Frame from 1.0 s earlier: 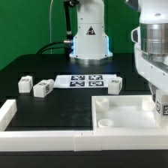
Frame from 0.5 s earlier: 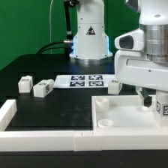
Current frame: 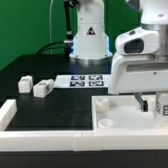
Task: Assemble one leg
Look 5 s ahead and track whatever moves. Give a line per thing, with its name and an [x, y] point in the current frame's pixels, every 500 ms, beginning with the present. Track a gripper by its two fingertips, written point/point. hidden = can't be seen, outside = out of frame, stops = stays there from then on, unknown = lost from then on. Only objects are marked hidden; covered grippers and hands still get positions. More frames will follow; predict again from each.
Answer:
white square tabletop: [130, 115] [129, 115] [129, 115] [130, 115] [130, 115] [130, 115] [129, 115] [129, 115] [129, 115] [126, 113] [120, 111]
white table leg with markers: [164, 109] [164, 109] [164, 109] [163, 109] [163, 109] [163, 109] [163, 109] [163, 109] [163, 110] [157, 109] [143, 109]
gripper: [148, 111]/outside [156, 111]/outside [158, 109]/outside [161, 108]/outside [162, 106]/outside [157, 105]/outside [149, 110]/outside [148, 113]/outside [157, 112]/outside [155, 111]/outside [135, 109]/[146, 114]

